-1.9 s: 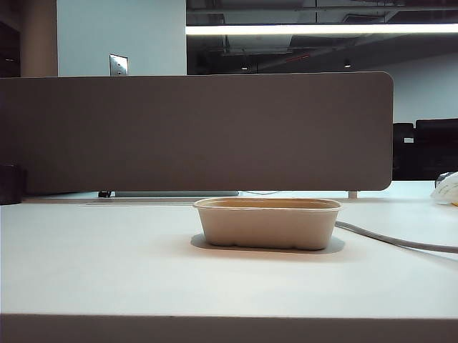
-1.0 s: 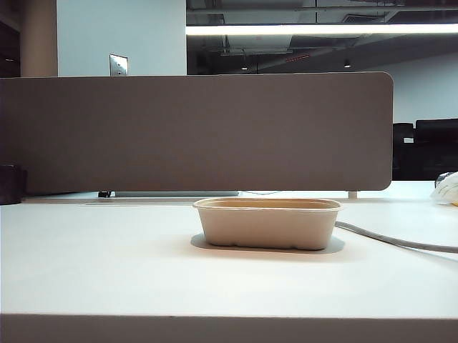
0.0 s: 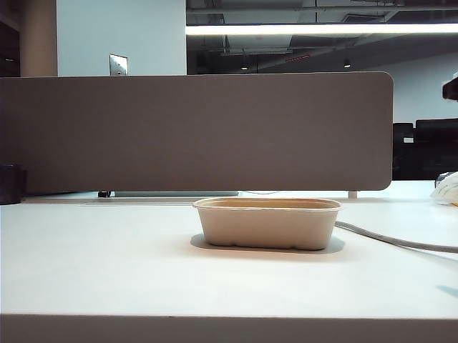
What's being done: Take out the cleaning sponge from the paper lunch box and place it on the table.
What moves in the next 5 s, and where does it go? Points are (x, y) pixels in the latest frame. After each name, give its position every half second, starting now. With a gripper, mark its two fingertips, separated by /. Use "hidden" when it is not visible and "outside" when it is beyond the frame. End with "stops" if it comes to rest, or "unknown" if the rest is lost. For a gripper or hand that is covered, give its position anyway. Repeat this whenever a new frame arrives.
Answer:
robot's left gripper: outside outside outside (164, 29)/(165, 29) (185, 27)/(186, 27) (186, 28)/(187, 27) (200, 40)/(201, 39) (204, 105)/(245, 102) (224, 173)/(276, 164) (226, 211)/(281, 200) (251, 232)/(253, 232)
robot's right gripper: (445, 93)/(445, 93) (441, 144)/(441, 144) stops

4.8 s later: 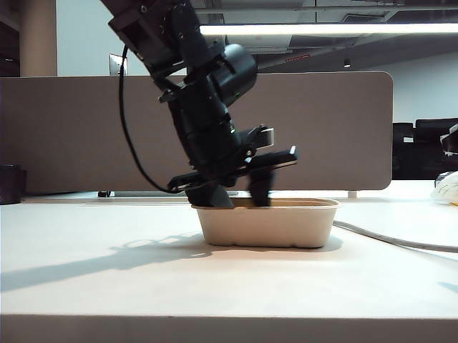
yellow and green sponge: hidden hidden (270, 222) hidden hidden hidden (281, 227) (280, 227) (260, 186) (181, 142) (114, 172)
beige paper lunch box: (266, 222) (275, 224) (283, 226) (283, 226) (283, 226) (283, 226) (291, 227) (295, 229) (286, 232) (278, 233) (278, 233)
robot's left gripper: (238, 231)/(265, 228) (262, 213)/(264, 212) (211, 126)/(212, 126) (230, 164)/(286, 145) (249, 208)/(306, 196) (252, 248)/(312, 241) (269, 255)/(287, 254) (284, 254)/(287, 254) (246, 189)/(249, 189) (174, 131)/(176, 132) (78, 143)/(95, 147)

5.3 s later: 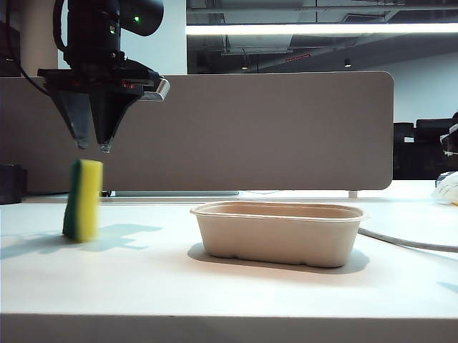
robot's left gripper: (75, 144)/(97, 148) (73, 69)/(100, 71) outside outside outside outside outside outside outside outside outside

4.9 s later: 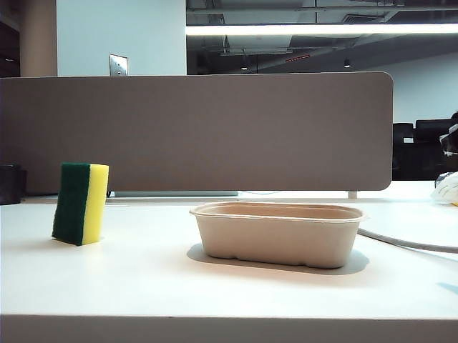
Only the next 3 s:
robot's right gripper: (441, 144)/(441, 144) (441, 144)/(441, 144) (453, 146)/(453, 146) outside outside stops

